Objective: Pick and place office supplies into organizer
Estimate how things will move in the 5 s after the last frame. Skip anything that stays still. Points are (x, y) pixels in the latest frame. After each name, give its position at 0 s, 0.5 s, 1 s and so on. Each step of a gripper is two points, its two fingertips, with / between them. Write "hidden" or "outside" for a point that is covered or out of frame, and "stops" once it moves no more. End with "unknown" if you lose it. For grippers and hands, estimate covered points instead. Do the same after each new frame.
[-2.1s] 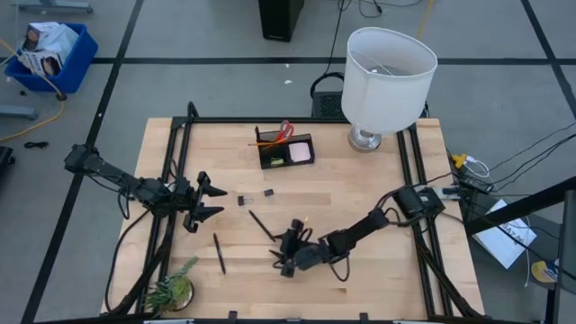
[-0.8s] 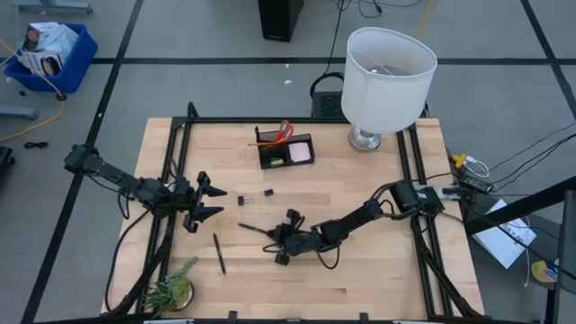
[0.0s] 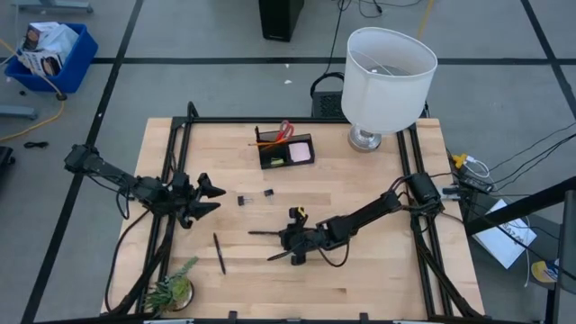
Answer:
black marker pen: (268, 233) (267, 237) (261, 239) (262, 239) (264, 241) (265, 238) (266, 235) (270, 229) (272, 217) (271, 206) (274, 204)
robot's left gripper: (226, 193)/(221, 205) (233, 204)/(231, 211) (240, 219)/(241, 225) (259, 233)/(262, 241) (257, 237)/(261, 245) (258, 240)/(260, 244) (260, 241)/(261, 242) (263, 237)/(264, 238) (270, 223)/(270, 225) (270, 207)/(271, 209) (275, 207)/(275, 209)
robot's right gripper: (279, 234)/(279, 232) (279, 237)/(279, 235) (273, 236)/(273, 234) (274, 236)/(274, 234) (276, 237)/(276, 235) (276, 237)/(276, 235) (277, 230)/(276, 226) (288, 227)/(288, 214) (301, 215)/(304, 202) (300, 208)/(300, 195) (301, 207)/(300, 194)

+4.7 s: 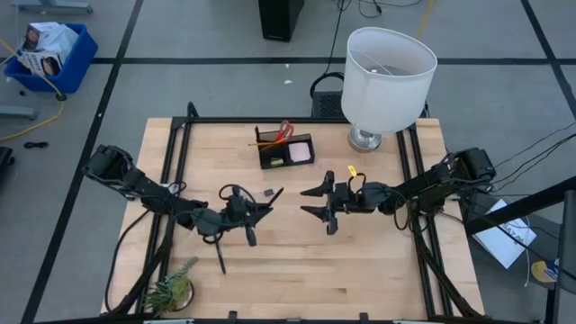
black marker pen: (271, 202) (277, 206) (282, 211) (285, 213) (284, 216) (284, 214) (281, 182) (275, 153) (270, 132) (272, 136) (274, 138)
robot's left gripper: (272, 205)/(272, 207) (277, 206)/(277, 208) (282, 213)/(283, 215) (287, 216)/(287, 218) (287, 218)/(287, 220) (276, 208)/(281, 223) (249, 191)/(259, 210) (245, 195)/(252, 214) stops
robot's right gripper: (301, 206)/(300, 193) (298, 207)/(298, 194) (282, 213)/(281, 201) (283, 215)/(282, 205) (283, 214)/(282, 213) (282, 212)/(282, 211) (280, 185)/(280, 183) (268, 137)/(268, 136) (261, 125)/(261, 124) (261, 130)/(263, 126) (249, 152)/(252, 142)

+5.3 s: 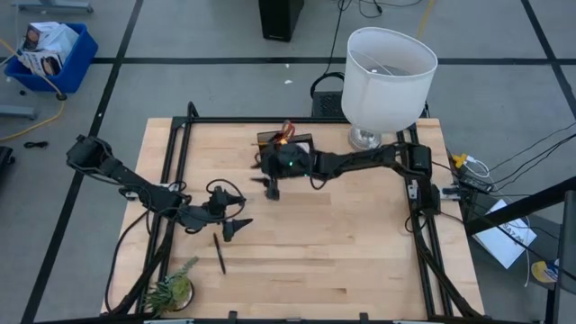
small black binder clip: hidden (269, 193) (269, 193) (269, 193) (269, 193) (269, 193) (268, 193) (268, 188) (269, 178) (269, 168) hidden
robot's right gripper: (250, 177)/(251, 167) (267, 201)/(266, 191) (270, 196)/(268, 187) (268, 191)/(266, 183) (267, 190)/(266, 181) (267, 192)/(266, 185) (275, 197)/(275, 194) (272, 196)/(272, 196) (267, 193)/(267, 193) (264, 170)/(264, 170) (265, 151)/(265, 151)

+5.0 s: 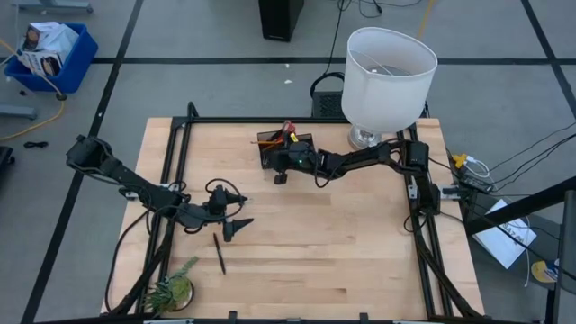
black ballpoint pen: (220, 253) (220, 253) (220, 253) (220, 253) (220, 253) (220, 253) (220, 253) (221, 253) (227, 252) (230, 245) (232, 240)
robot's left gripper: (248, 199)/(253, 219) (248, 199)/(253, 219) (248, 199)/(253, 219) (248, 203)/(253, 223) (244, 227)/(242, 249) (233, 247)/(224, 269) (227, 238)/(215, 259) (226, 238)/(217, 255) (226, 242)/(221, 252) (235, 242)/(231, 252) (238, 240)/(238, 242)
robot's right gripper: (265, 151)/(265, 151) (269, 149)/(269, 149) (270, 152)/(271, 147) (263, 173)/(264, 166) (261, 214)/(260, 207) (263, 243)/(263, 235) (258, 248)/(258, 240) (259, 244)/(259, 236) (259, 244)/(260, 236) (265, 242)/(265, 236) (266, 243)/(266, 236)

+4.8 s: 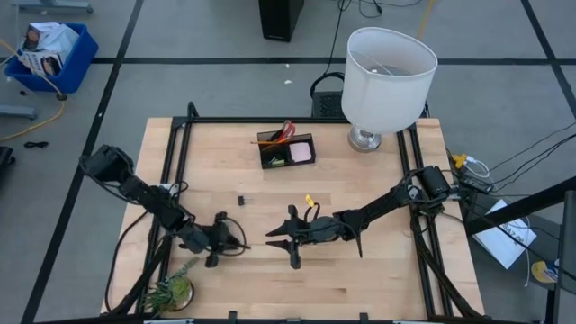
black ballpoint pen: (230, 245) (235, 232) (242, 228) (249, 224) (256, 220) (256, 219) (257, 217) (260, 212) (267, 206) (283, 175) (283, 156)
robot's left gripper: (236, 241)/(235, 247) (243, 231)/(244, 233) (253, 221)/(253, 223) (261, 219)/(261, 221) (263, 218)/(263, 219) (263, 217)/(263, 219) (264, 215)/(264, 217) (264, 209)/(264, 212) (261, 199)/(264, 212) (253, 195)/(254, 213) (251, 194)/(252, 211)
robot's right gripper: (266, 242)/(266, 236) (268, 243)/(268, 237) (278, 238)/(280, 232) (272, 223)/(277, 211) (270, 219)/(273, 209) (268, 216)/(270, 208) (268, 213)/(269, 210) (269, 209)/(269, 208) (271, 207)/(271, 206) (283, 179)/(283, 178) (282, 141)/(283, 140)

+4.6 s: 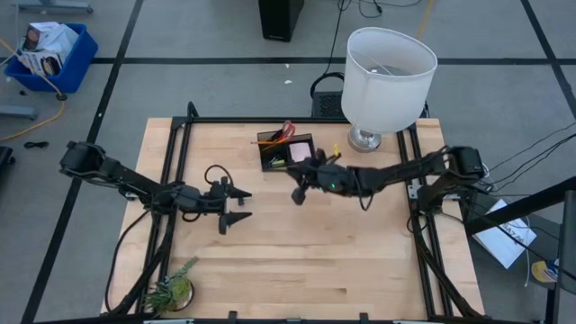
black ballpoint pen: (286, 167) (282, 153) (277, 139) (276, 136) hidden (276, 142) stops
robot's left gripper: (252, 196)/(252, 214) (251, 194)/(252, 211) (250, 197)/(252, 212) (250, 198)/(251, 214) (249, 197)/(251, 213) (247, 203)/(248, 218) (242, 201)/(243, 219) (237, 189)/(242, 205) (238, 191)/(241, 206) (241, 194)/(243, 208) (240, 199)/(241, 208)
robot's right gripper: (285, 171)/(286, 170) (282, 136)/(282, 135) (272, 132)/(273, 131) (272, 137)/(273, 135) (261, 143)/(264, 133) (260, 189)/(260, 178) (270, 251)/(268, 239) (275, 264)/(274, 252) stops

